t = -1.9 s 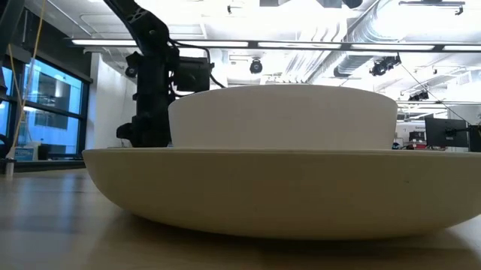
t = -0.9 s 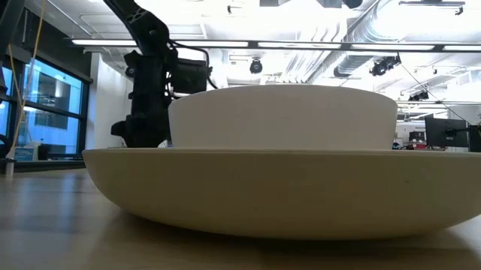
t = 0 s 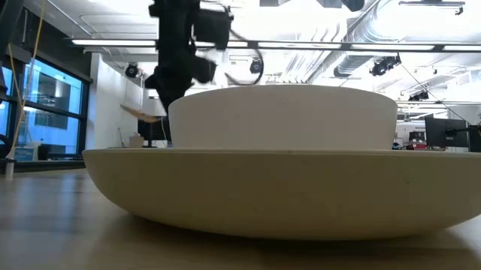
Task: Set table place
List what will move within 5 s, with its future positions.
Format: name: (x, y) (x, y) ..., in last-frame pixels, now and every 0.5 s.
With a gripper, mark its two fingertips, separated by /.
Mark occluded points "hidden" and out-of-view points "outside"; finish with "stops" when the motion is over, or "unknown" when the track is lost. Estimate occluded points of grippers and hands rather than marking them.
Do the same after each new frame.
spoon with green handle: (170, 116) (185, 70) (214, 34) (254, 36) (273, 48) (287, 61) (293, 64) (302, 93) (304, 96) (306, 112) (312, 119)
robot's left gripper: (171, 117)/(172, 117) (192, 72)/(193, 71) (232, 29)/(233, 28) (266, 44)/(267, 42) (294, 59)/(295, 57) (299, 61)/(301, 59) (303, 65)/(304, 64) (310, 89)/(312, 87) (312, 95)/(314, 93) (311, 105)/(312, 104) (311, 106)/(315, 101)

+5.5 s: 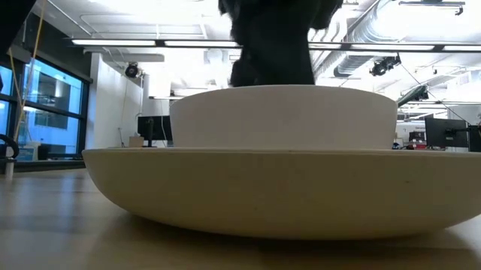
robot's left gripper: (310, 97)/(314, 92) outside outside outside outside outside outside (104, 8)/(102, 2) (103, 9)/(99, 3) (110, 29)/(106, 23) (111, 52)/(107, 47)
robot's right gripper: outside outside outside outside outside outside outside outside outside outside outside/(415, 0)

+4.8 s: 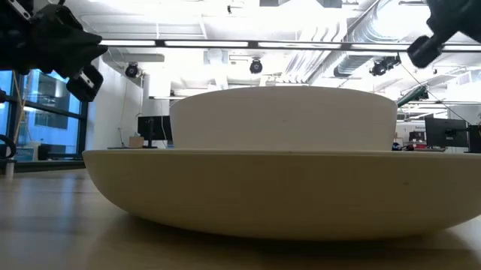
robot's left gripper: (110, 47)/(106, 41) (117, 65)/(114, 60) stops
robot's right gripper: outside (421, 14)/(412, 25) (420, 19)/(411, 30) (424, 29)/(415, 39) stops

